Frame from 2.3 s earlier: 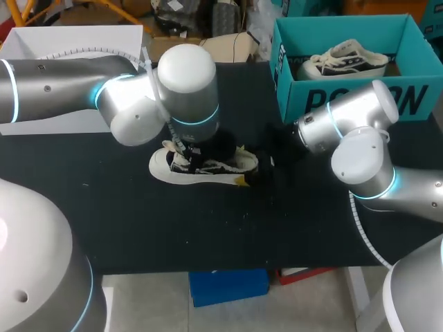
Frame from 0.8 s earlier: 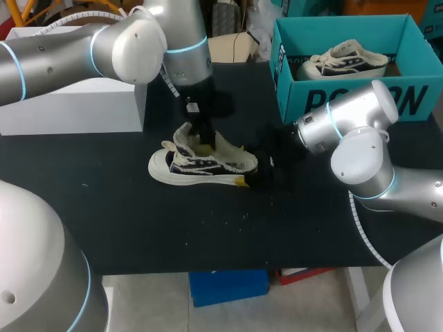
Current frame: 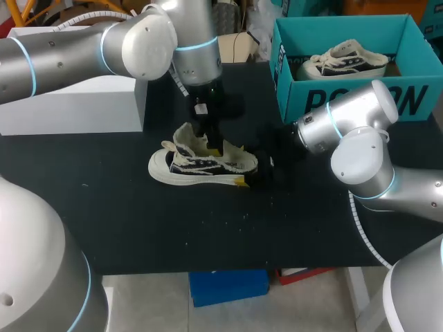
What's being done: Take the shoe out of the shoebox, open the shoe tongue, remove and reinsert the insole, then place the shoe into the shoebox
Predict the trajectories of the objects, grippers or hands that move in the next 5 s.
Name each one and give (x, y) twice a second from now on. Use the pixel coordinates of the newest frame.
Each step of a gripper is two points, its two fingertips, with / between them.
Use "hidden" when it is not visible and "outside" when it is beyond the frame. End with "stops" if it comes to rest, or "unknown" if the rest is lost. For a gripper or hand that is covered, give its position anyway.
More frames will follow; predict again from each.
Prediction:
robot's left gripper: (220, 158)/(220, 158) (213, 158)/(213, 158) (216, 162)/(216, 162) (220, 176)/(220, 176) (221, 179)/(221, 179) (219, 180)/(219, 180) (219, 177)/(217, 181) (214, 172)/(212, 181) (212, 167)/(209, 182) (210, 162)/(208, 177) (212, 176)/(211, 177)

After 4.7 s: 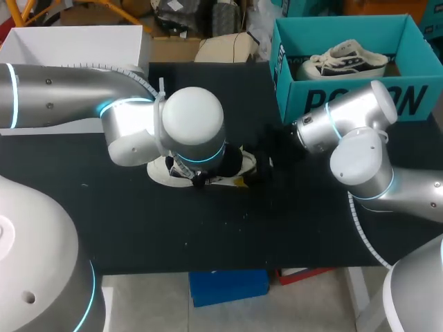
blue insole: hidden hidden (210, 172) (210, 171) (210, 170) (211, 167) (213, 165) (214, 165) (217, 166) stops
robot's left gripper: (210, 169)/(208, 179) (213, 177)/(213, 178) (215, 180)/(215, 180) (214, 174)/(214, 174) (212, 168)/(212, 169) (211, 163)/(211, 164) (210, 158)/(210, 159) (218, 162)/(218, 162) (235, 160)/(227, 173) (244, 160)/(237, 173) (245, 161)/(242, 167)

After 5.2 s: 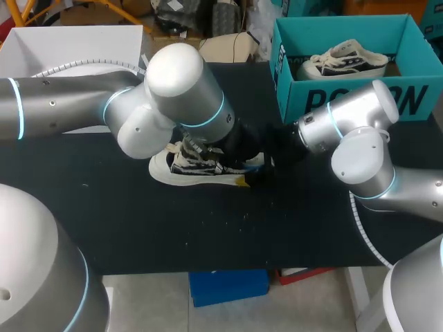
blue insole: (219, 165) (220, 166) (225, 163) (237, 142) (241, 128) (235, 121) (234, 108) (242, 97) (245, 96) (244, 75) (242, 68)
robot's left gripper: (243, 163)/(243, 164) (241, 170)/(240, 171) (232, 172)/(231, 173) (249, 137)/(249, 139) (242, 115)/(242, 117) (236, 102)/(236, 104) (226, 78)/(226, 78) (229, 71)/(228, 71) (231, 65)/(230, 65) (233, 42)/(233, 43) (228, 22)/(228, 22)

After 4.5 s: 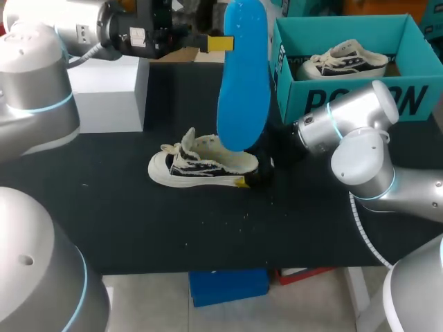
blue insole: (244, 75) (242, 68) (239, 61) stops
robot's left gripper: (233, 42)/(233, 43) (228, 22)/(228, 22) stops
robot's right gripper: (234, 183)/(234, 162) (234, 183)/(234, 162) (240, 185)/(238, 160) (252, 176)/(249, 153) (251, 178)/(249, 153) (251, 174)/(248, 150) (246, 172)/(242, 148) (241, 175)/(238, 150) (238, 175)/(236, 149) (235, 173)/(235, 147) (230, 171)/(230, 144)

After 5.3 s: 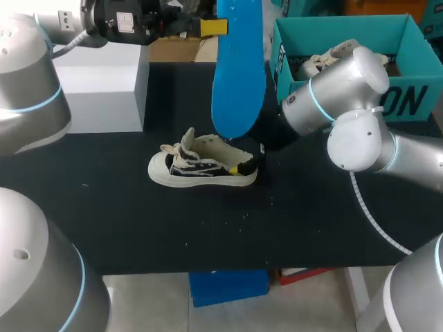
robot's right gripper: (229, 173)/(230, 146) (230, 176)/(229, 149) (229, 179)/(229, 153) (229, 182)/(229, 156) (233, 181)/(232, 155) (238, 172)/(232, 145) (238, 159)/(231, 140) (230, 153)/(226, 140) (223, 153)/(219, 140) (215, 156)/(212, 144) (215, 160)/(212, 148)

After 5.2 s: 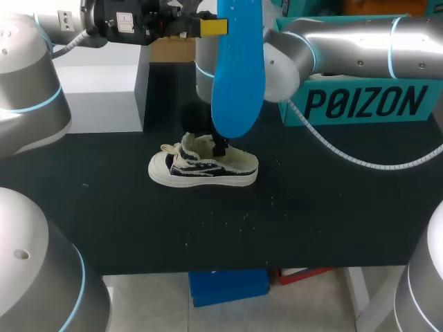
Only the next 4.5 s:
black and white canvas sneaker: (202, 163) (202, 163) (202, 163) (213, 154) (225, 142) (227, 138) (228, 139) (230, 142) stops
robot's right gripper: (215, 160)/(212, 148) (212, 152)/(211, 151) (211, 152)/(211, 151) (220, 146)/(220, 145) (234, 130)/(235, 129) (235, 128)/(235, 128) (238, 135)/(238, 135) (240, 135)/(240, 135) (240, 134)/(240, 134) (241, 141)/(242, 141)

